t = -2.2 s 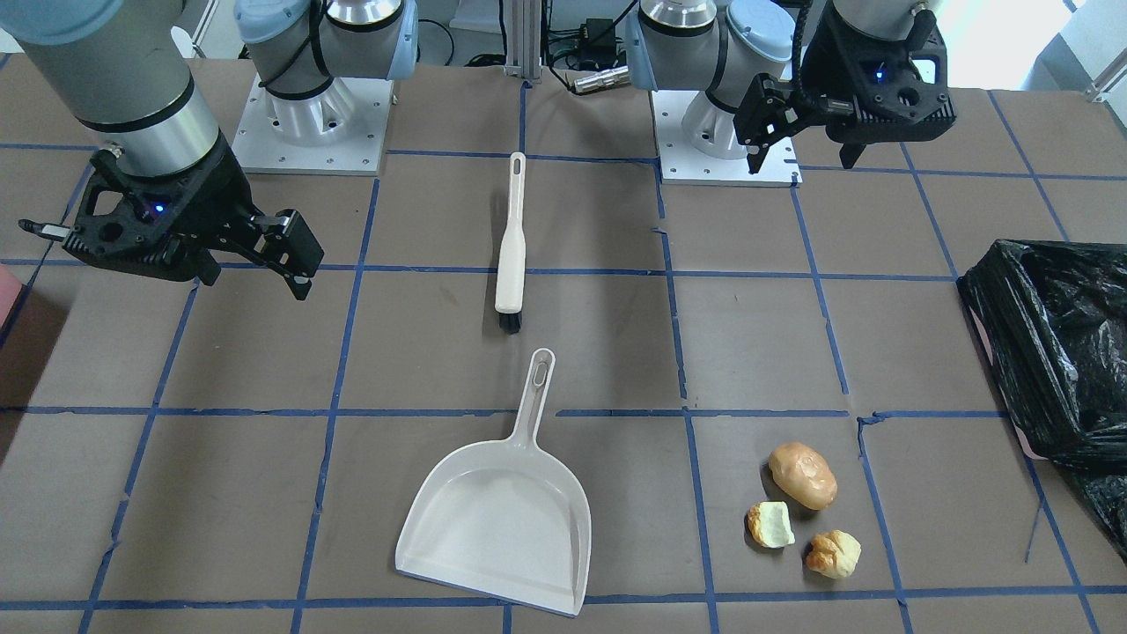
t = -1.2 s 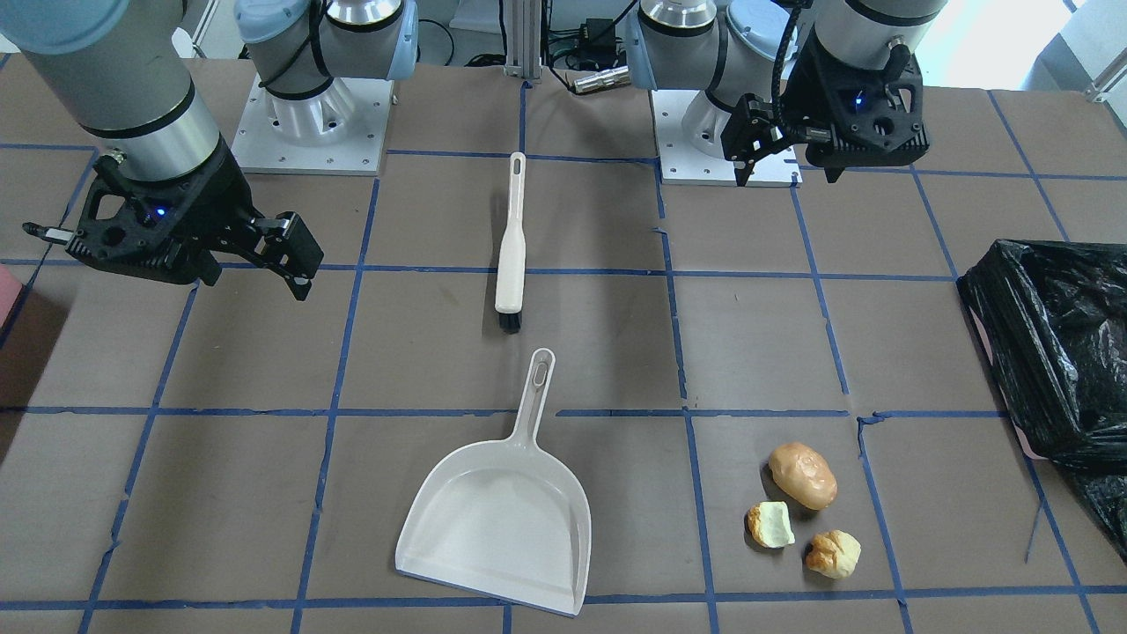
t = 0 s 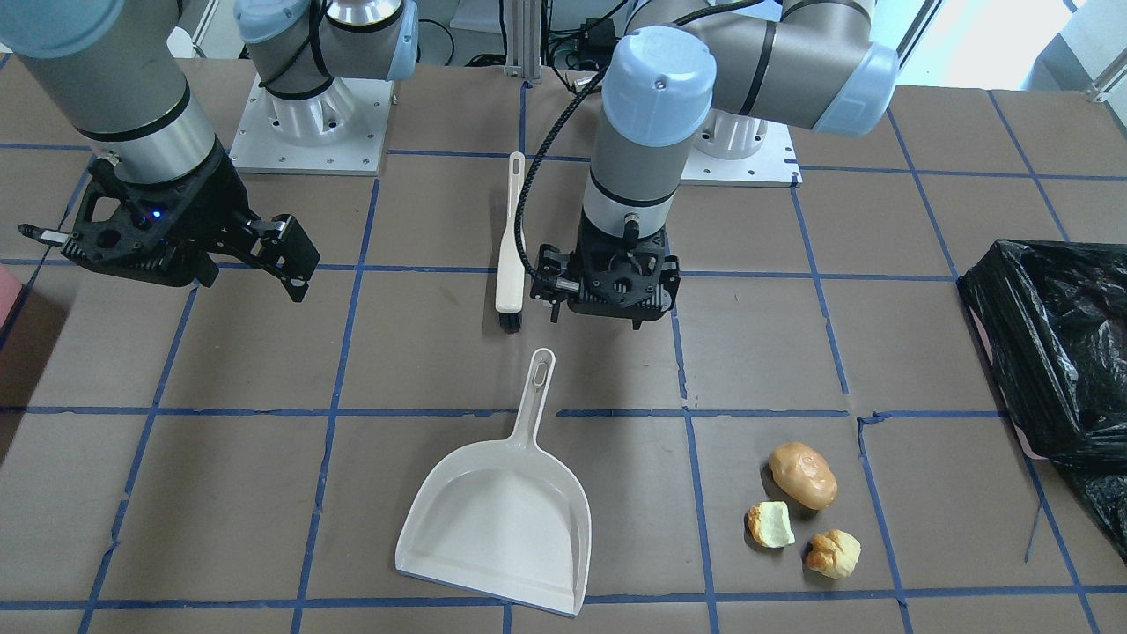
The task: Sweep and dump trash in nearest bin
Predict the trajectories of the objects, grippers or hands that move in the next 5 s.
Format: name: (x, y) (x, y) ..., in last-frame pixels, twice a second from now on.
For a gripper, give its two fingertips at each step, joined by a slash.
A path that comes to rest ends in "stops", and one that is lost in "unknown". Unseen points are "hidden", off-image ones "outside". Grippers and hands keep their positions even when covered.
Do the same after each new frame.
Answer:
white dustpan: (500, 504) (500, 504) (500, 504) (500, 504) (514, 508) (533, 515) (553, 521) (677, 505) (799, 489) (852, 473) (905, 457)
robot's left gripper: (629, 323)/(555, 316) (586, 358)/(517, 347) (566, 374)/(500, 361) (558, 381)/(498, 368) (548, 384)/(508, 374) (541, 383)/(518, 377) (595, 394)/(571, 388) (729, 382)/(703, 372) (871, 364)/(845, 352) (988, 350)/(964, 334) (1044, 365)/(1023, 346)
robot's right gripper: (298, 296)/(215, 281) (297, 296)/(214, 281) (296, 296)/(213, 281) (295, 297)/(212, 281) (295, 297)/(212, 281) (295, 297)/(212, 281) (307, 290)/(224, 276) (349, 277)/(271, 264) (442, 253)/(371, 242) (509, 207)/(443, 207) (508, 183)/(447, 184)

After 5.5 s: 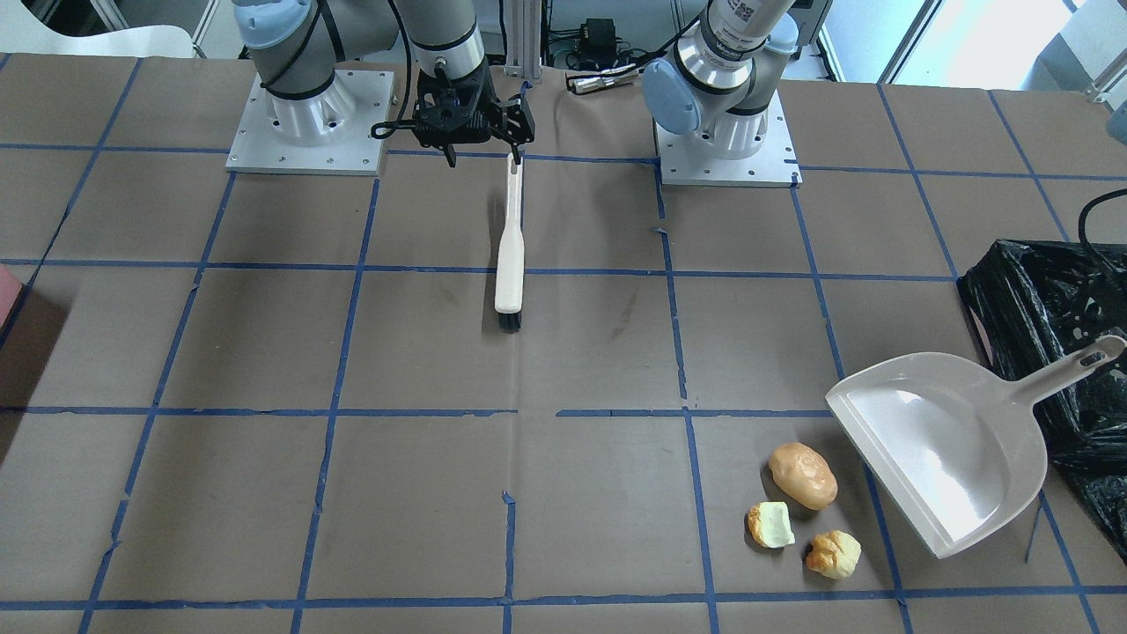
white dustpan: (954, 442) (947, 455) (939, 468) (930, 476) (922, 479) (915, 480) (909, 480) stops
robot's left gripper: (1085, 377)/(1065, 356) (1093, 406)/(1075, 384) (1067, 424)/(1050, 402) (1048, 424)/(1033, 403) (1041, 429)/(1026, 408) (1035, 430)/(1020, 408) (1027, 437)/(1012, 415) stops
robot's right gripper: (516, 164)/(456, 165) (529, 179)/(470, 180) (535, 188)/(477, 186) (534, 191)/(476, 187) (538, 201)/(482, 195) (540, 206)/(485, 199) (535, 204)/(482, 196) (540, 203)/(487, 196) (540, 204)/(491, 198) (536, 206)/(498, 202) (533, 206)/(517, 205)

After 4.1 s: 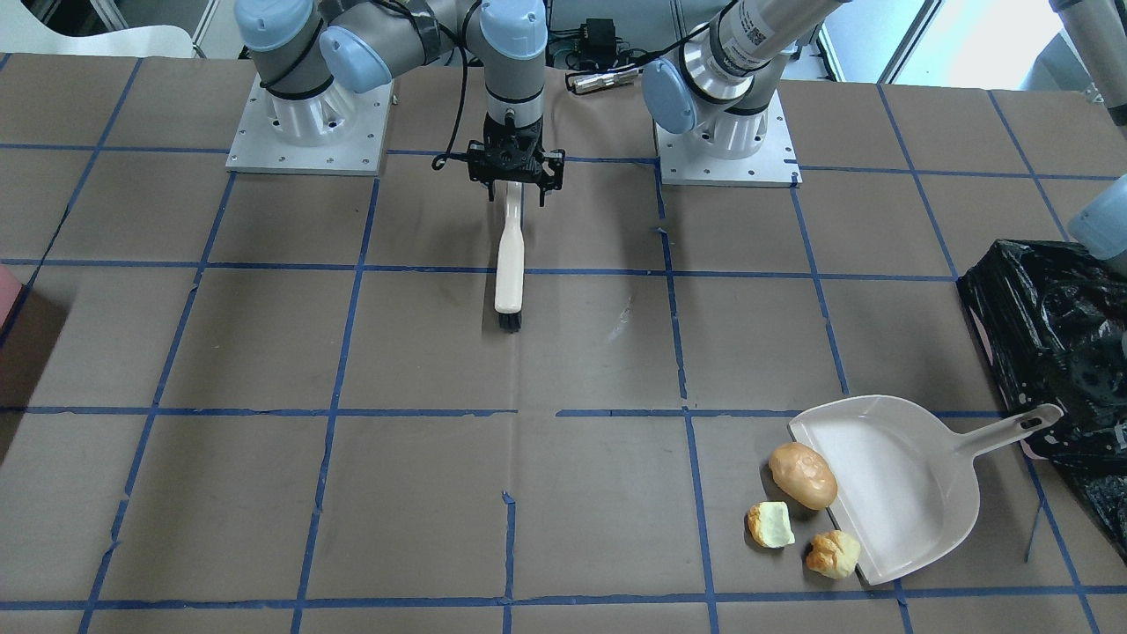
white hand brush with black bristles: (511, 247) (515, 250) (520, 253) (533, 269) (573, 322) (610, 371) (644, 413) (677, 455) (705, 483) (728, 501) (727, 514)
robot's right gripper: (540, 205)/(493, 199) (534, 207)/(502, 204) (533, 206)/(518, 205) (544, 212)/(528, 211) (587, 255)/(570, 255) (622, 304)/(604, 303) (662, 350)/(643, 348) (688, 378)/(668, 376) (721, 400)/(702, 399) (735, 417)/(716, 416) (736, 433)/(717, 431)

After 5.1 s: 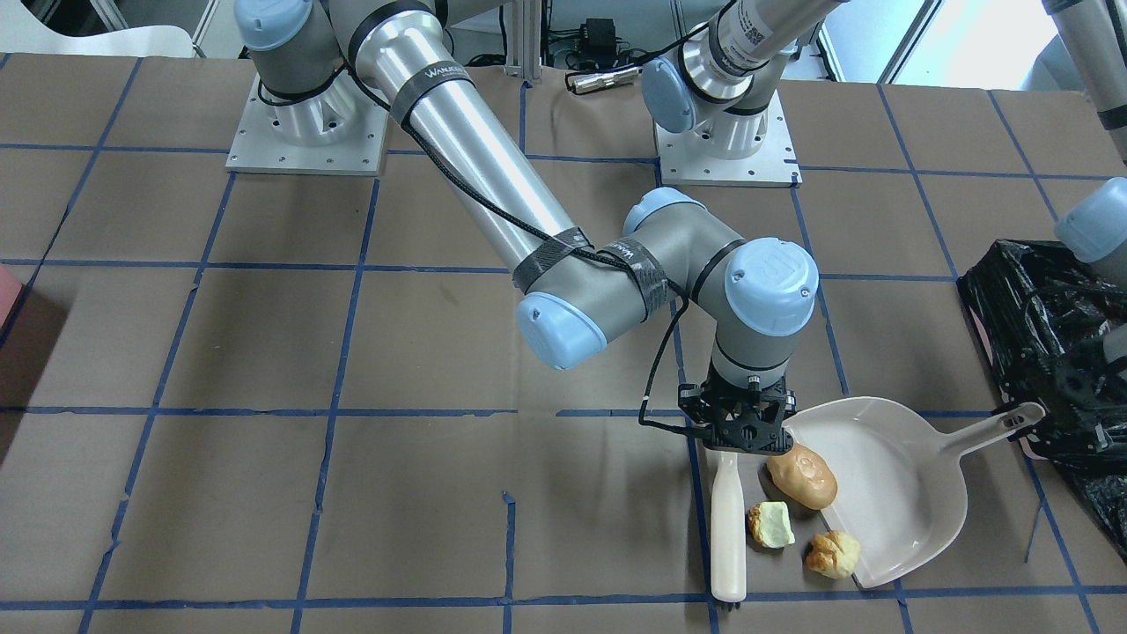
white hand brush with black bristles: (727, 516) (736, 509) (745, 502) (769, 481) (796, 457) (820, 439) (838, 430) (807, 446) (776, 463) (753, 479) (758, 494)
brown potato: (801, 475) (801, 475) (801, 475) (817, 467) (836, 456) (851, 446) (856, 437) (854, 436) stops
pale green food scrap: (770, 525) (770, 525) (771, 525) (793, 517) (819, 507) (838, 498) stops
robot's right gripper: (736, 434)/(716, 432) (743, 427)/(724, 425) (748, 423)/(729, 421) (764, 413)/(745, 413) (793, 394)/(774, 393) (828, 363)/(809, 363) (844, 353)/(824, 353) (796, 399)/(776, 397) (754, 403)/(735, 401) (752, 387)/(733, 387) (747, 398)/(728, 400)

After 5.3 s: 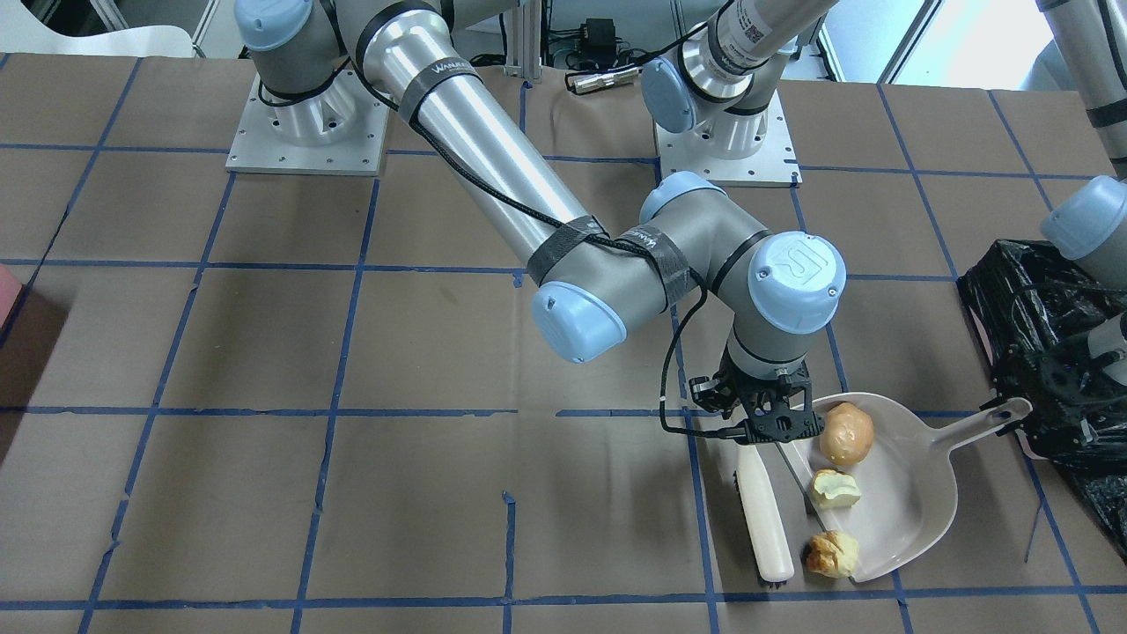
white hand brush with black bristles: (761, 504) (767, 505) (780, 504) (794, 502) (808, 498) (825, 485) (841, 472) (776, 516) (708, 561) (643, 586) (586, 550)
pale green food scrap: (835, 490) (835, 490) (835, 490) (836, 490) (836, 489) (836, 486) (836, 483) (835, 488) (833, 493) (835, 499) (849, 511)
golden bread chunk: (833, 555) (833, 555) (835, 554) (838, 552) (840, 550) (843, 546) (845, 541) (844, 544) (843, 548) (847, 554) (867, 567)
robot's right gripper: (744, 411)/(725, 413) (744, 417)/(726, 420) (750, 419)/(732, 423) (754, 428)/(736, 433) (776, 414)/(758, 419) (798, 392)/(780, 397) (813, 388)/(794, 392) (788, 424)/(769, 428) (733, 466)/(713, 469) (640, 485)/(620, 484) (599, 446)/(579, 444)

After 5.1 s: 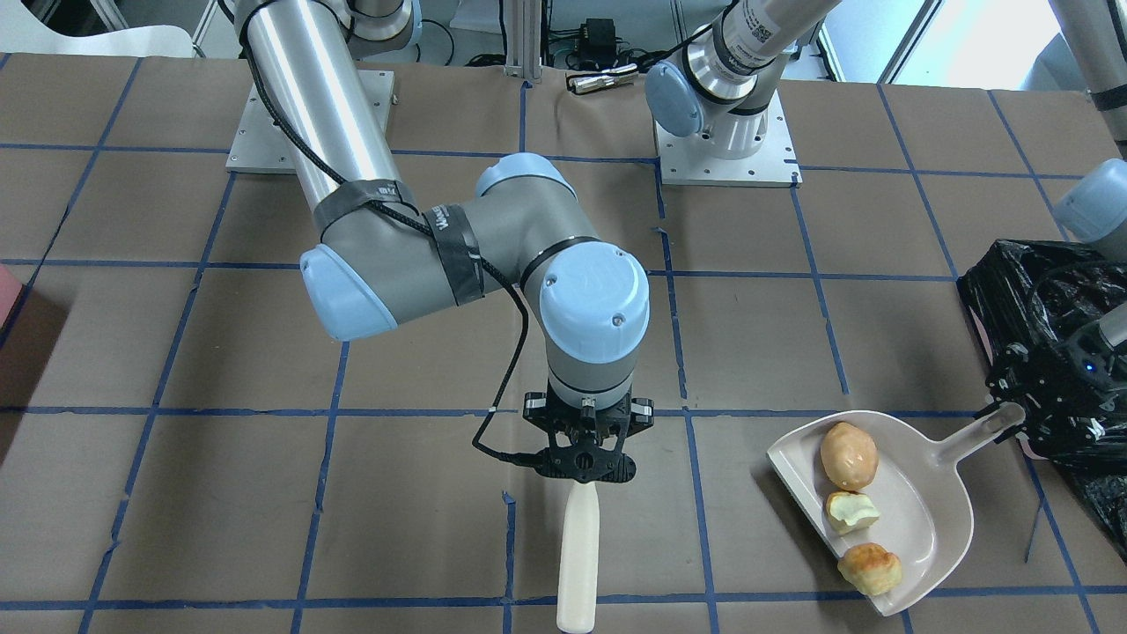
white dustpan: (886, 500) (956, 482) (1026, 465) (1065, 402) (1097, 328) (1125, 260) (1124, 254) (1121, 249) stops
white hand brush with black bristles: (579, 546) (542, 448) (504, 350) (505, 320) (516, 307) (527, 294) stops
brown potato: (849, 456) (918, 442) (987, 427) (1038, 371) (1084, 304) (1125, 243) (1115, 241) (1105, 240) (1092, 250) (1081, 309) (1076, 365)
pale green food scrap: (851, 512) (933, 500) (1015, 488) hidden hidden hidden hidden (1125, 278) (1125, 276) (1118, 321) (1108, 372)
golden bread chunk: (870, 569) (967, 558) (1065, 548) hidden hidden hidden hidden hidden hidden hidden (1125, 276)
robot's left gripper: (989, 440)/(972, 420) (1025, 431)/(1004, 412) (1093, 381)/(1068, 365) outside outside outside outside/(1125, 163) outside outside outside outside
robot's right gripper: (595, 438)/(574, 437) (557, 355)/(536, 353) (518, 264)/(498, 263) (504, 238)/(485, 238) (517, 234)/(500, 234) stops

